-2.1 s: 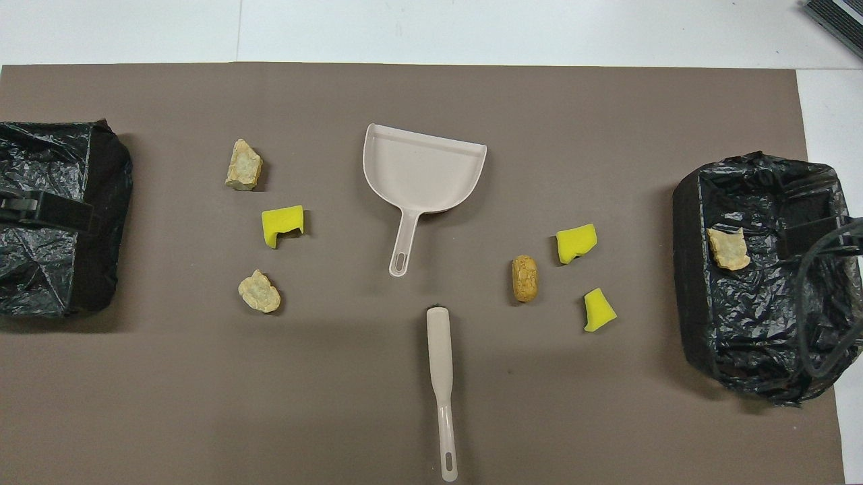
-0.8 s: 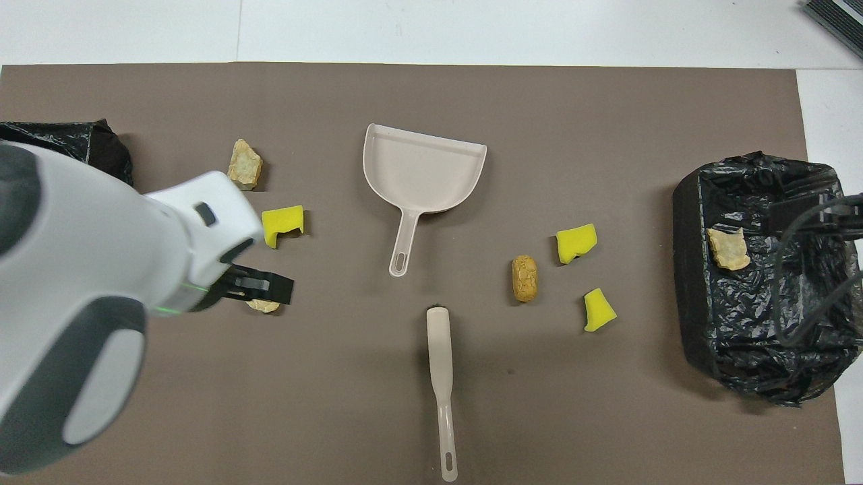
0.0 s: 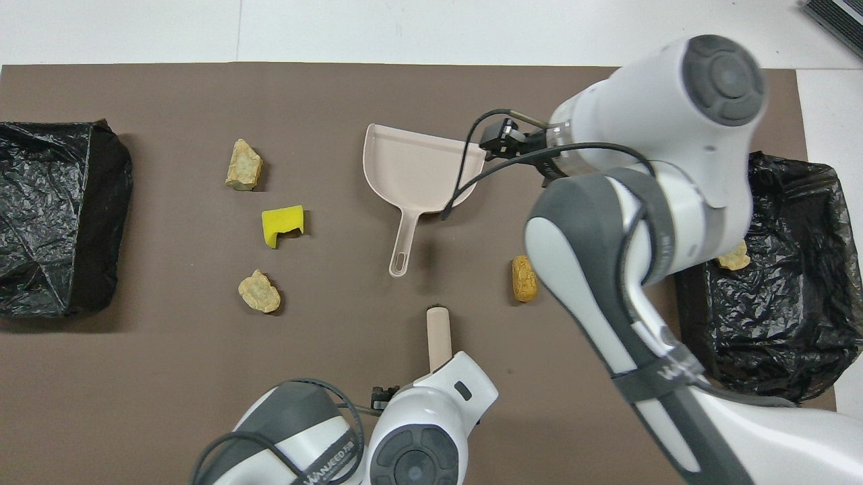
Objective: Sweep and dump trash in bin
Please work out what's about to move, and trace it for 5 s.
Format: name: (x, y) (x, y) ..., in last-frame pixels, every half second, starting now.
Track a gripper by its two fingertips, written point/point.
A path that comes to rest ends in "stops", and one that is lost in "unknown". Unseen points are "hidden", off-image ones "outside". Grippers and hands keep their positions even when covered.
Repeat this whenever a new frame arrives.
beige dustpan: (421, 181) (421, 181) (421, 181) (423, 181) (433, 171) (449, 151) (464, 164) (430, 208) (415, 224) (401, 240) (400, 247)
beige hand brush: (442, 385) (442, 385) (442, 385) (420, 383) (340, 346) (233, 252) (151, 181) (169, 186) (196, 218) (226, 250) (278, 267)
angular bread piece: (244, 166) (244, 166) (244, 166) (244, 166) (244, 166) (244, 166) (244, 166) (244, 166) (252, 171) (262, 177) (270, 180)
L-shaped yellow sponge piece: (282, 224) (282, 224) (282, 224) (282, 224) (282, 224) (282, 224) (282, 224) (282, 224) (282, 224) (282, 224) (301, 228)
robot's left gripper: (454, 395)/(397, 390) (460, 418)/(410, 412) (453, 413)/(419, 409) (434, 412)/(420, 410) (342, 367)/(327, 365) (227, 278)/(213, 273) (138, 207)/(124, 201) (155, 211)/(144, 203) (173, 253)/(163, 245) (222, 282)/(208, 278) (293, 291)/(280, 291)
robot's right gripper: (539, 180)/(487, 156) (425, 228)/(378, 205) (418, 244)/(372, 225) (409, 244)/(386, 234) (425, 242)/(409, 237) (479, 210)/(461, 214) (542, 199)/(534, 214) (500, 224)/(494, 240) (485, 238)/(481, 254) (470, 248)/(466, 264) (472, 252)/(469, 268)

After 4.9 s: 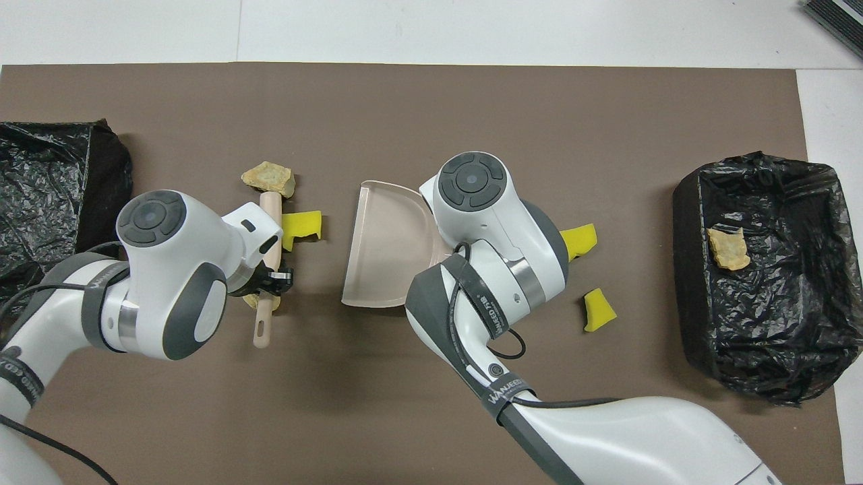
beige hand brush: (267, 264) (346, 285) (344, 288) (301, 266) (326, 278) (383, 336) (382, 388) (349, 416) (273, 396) (230, 337) (263, 294)
rounded bread piece: (259, 292) hidden hidden (259, 292) (259, 292) (259, 292) (259, 292) (259, 292) (255, 290) (257, 294) (288, 296)
L-shaped yellow sponge piece: (301, 228) hidden (363, 247) (329, 231) (350, 242) (381, 282) (385, 300) (383, 295) stops
robot's left gripper: (279, 288)/(265, 289) (354, 309)/(341, 308) (350, 315)/(335, 314) (290, 287)/(275, 286) (339, 305)/(325, 302) (387, 358)/(373, 358) (391, 422)/(376, 421) (370, 472)/(355, 470) (276, 414)/(260, 416) (227, 355)/(211, 360) (275, 312)/(261, 315)

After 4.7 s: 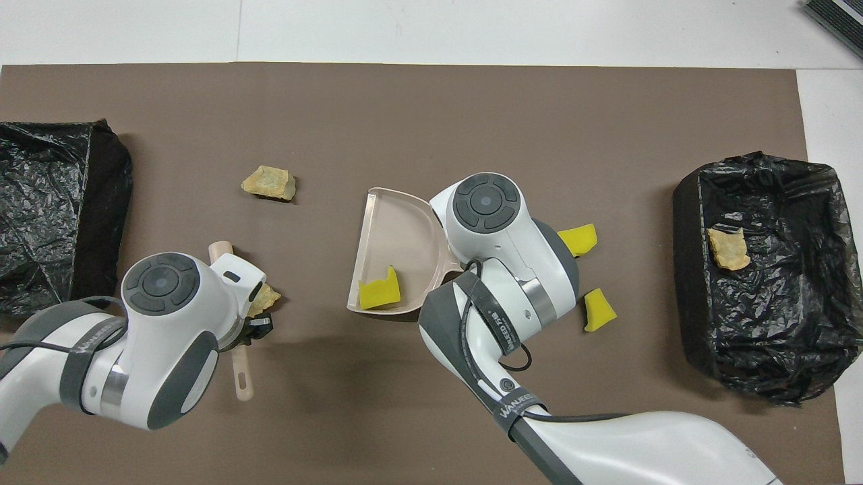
beige dustpan: (405, 253) (405, 253) (405, 253) (405, 254) (406, 266) (399, 284) stops
beige hand brush: (232, 315) (284, 279) (311, 265) (331, 248) (256, 178) (205, 152) (228, 217) (282, 263) (343, 305) (345, 305) (304, 325)
angular bread piece: (270, 183) (270, 183) hidden hidden (270, 183) (270, 183) (287, 208) (338, 233) (396, 258) (411, 265) (411, 265)
rounded bread piece: (260, 298) (307, 295) (314, 296) (320, 296) (320, 296) (320, 296) (320, 296) (342, 304) (370, 314) stops
L-shaped yellow sponge piece: (380, 290) (380, 290) (380, 290) (380, 290) (383, 302) (380, 322) (372, 322) (386, 319) (405, 316) stops
robot's left gripper: (242, 338)/(228, 341) (299, 298)/(286, 302) (359, 274)/(346, 278) (340, 280)/(326, 285) (256, 206)/(242, 204) (193, 179)/(181, 171) (207, 240)/(197, 232) (279, 303)/(268, 296) (342, 342)/(329, 337) (347, 332)/(333, 329) (312, 350)/(296, 350)
robot's right gripper: (477, 260)/(474, 276) (477, 260)/(474, 276) (477, 260)/(474, 276) (477, 260)/(474, 276) (480, 267)/(478, 283) (477, 283)/(475, 300) (473, 295)/(469, 311) stops

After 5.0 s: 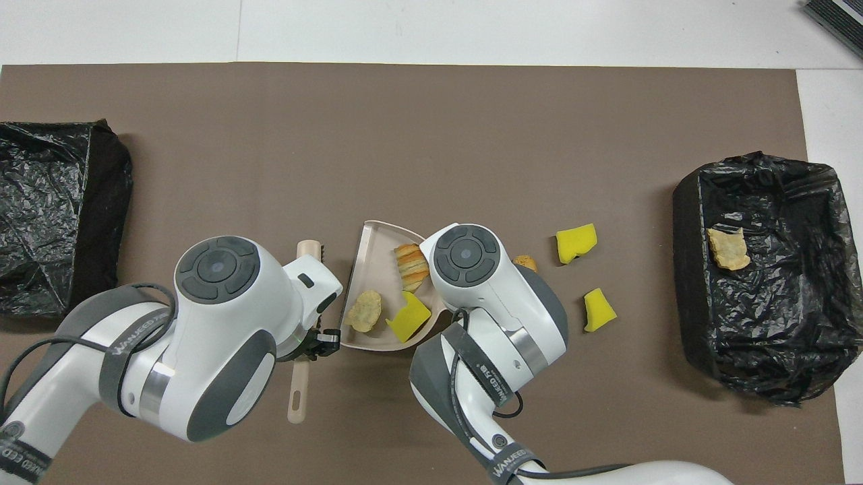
beige dustpan: (396, 288) (412, 267) (437, 221) (535, 194) (650, 197) (750, 228) (836, 253) (855, 255) (851, 261) (850, 257) (846, 222)
beige hand brush: (303, 325) (292, 387) (315, 403) stops
angular bread piece: (411, 265) (428, 246) (457, 202) (552, 178) (662, 182) (754, 208) (835, 226) (852, 227) (831, 232) (778, 241) (752, 247)
rounded bread piece: (365, 311) (380, 290) (403, 248) (498, 217) (608, 217) (700, 248) (783, 273) (806, 276) (791, 286) (750, 293) (732, 290)
L-shaped yellow sponge piece: (409, 317) (423, 298) (445, 258) (538, 234) (649, 236) (750, 265) (836, 285) (854, 288) (845, 291) (808, 303) (783, 317)
robot's left gripper: (312, 350)/(296, 350) (299, 407)/(284, 409) (326, 435)/(312, 437) (321, 430)/(301, 431) (325, 363)/(271, 367) (217, 284)/(152, 276) (167, 241)/(93, 233) (156, 236)/(80, 227) (118, 233)/(38, 229) stops
robot's right gripper: (474, 299)/(470, 315) (490, 284)/(485, 300) (520, 250)/(514, 267) (615, 233)/(609, 248) (739, 238)/(733, 253) (849, 255)/(847, 273) outside outside outside outside outside

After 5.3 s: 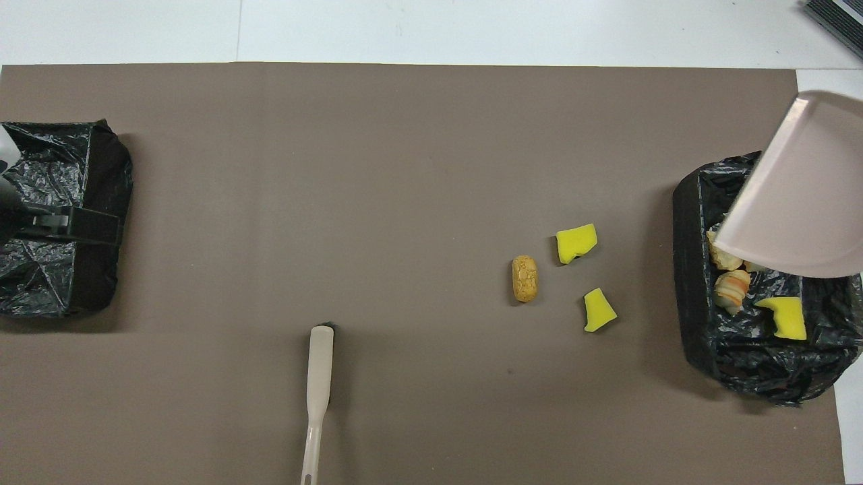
beige dustpan: (823, 190) (684, 156) (540, 178) (433, 206) (397, 217) (390, 221) stops
robot's left gripper: (112, 233)/(32, 230) (112, 233)/(32, 230) (112, 233)/(32, 230) (112, 233)/(32, 230) (112, 233)/(32, 230) (112, 233)/(32, 230) (112, 233)/(32, 230) (112, 233)/(33, 230) (132, 236)/(54, 232) (289, 234)/(226, 230) (393, 254)/(341, 252)
robot's right gripper: outside (736, 236)/(713, 243) (554, 265)/(534, 265) (434, 289)/(416, 289) (401, 292)/(384, 292) (396, 292)/(378, 291) (398, 290)/(372, 289) (403, 292)/(351, 284) (393, 354)/(334, 345) (345, 428)/(290, 422) (337, 453)/(287, 451)

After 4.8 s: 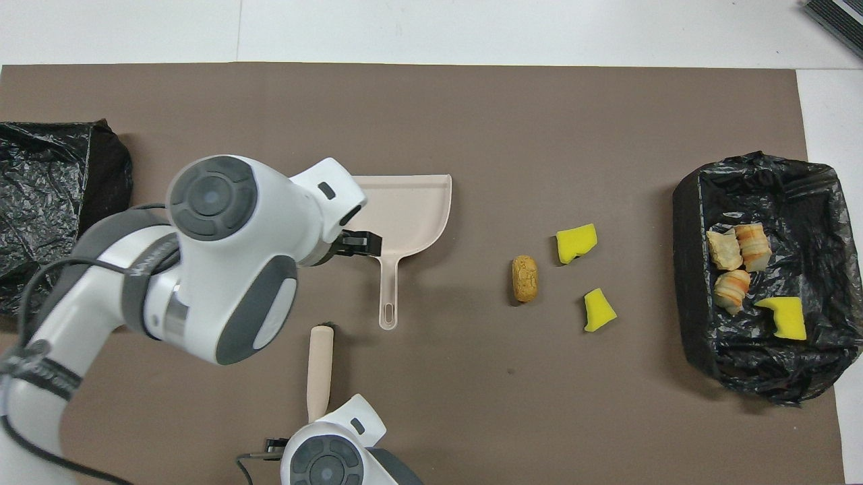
beige dustpan: (390, 224) (390, 224) (390, 224) (371, 203) (314, 171) (298, 189) (289, 200) (289, 208) (295, 230) (330, 263) (351, 285)
beige hand brush: (317, 400) (317, 400) (325, 400) (348, 401) (414, 390) (531, 319) (613, 275) (606, 282) (539, 304) (499, 314) (542, 319)
yellow sponge piece: (576, 243) (576, 243) (576, 243) (576, 243) (576, 243) (576, 243) (576, 243) (556, 250) (504, 272) (470, 282) (456, 287)
small yellow sponge wedge: (599, 310) (599, 310) (599, 310) (599, 310) (599, 310) (599, 310) (599, 310) (599, 310) hidden hidden (565, 319)
brown oval nugget: (525, 278) (525, 278) (525, 278) (525, 278) (525, 278) (525, 278) (525, 278) (517, 283) (491, 302) (464, 319) (454, 327)
robot's left gripper: (364, 246)/(308, 242) (398, 260)/(349, 259) (399, 274)/(365, 272) (373, 255)/(356, 252) (273, 225)/(259, 215) (227, 231)/(219, 216) (229, 235)/(221, 220) (229, 238)/(221, 223) (223, 256)/(218, 239) (259, 272)/(256, 255) (291, 294)/(291, 277)
robot's right gripper: (339, 450)/(285, 447) (330, 456)/(296, 455) (326, 449)/(311, 449) (347, 461)/(331, 461) (415, 461)/(398, 462) (509, 389)/(492, 389) (658, 315)/(642, 318) (625, 328)/(611, 332) (546, 351)/(532, 353) (488, 363)/(475, 362) (548, 362)/(533, 360)

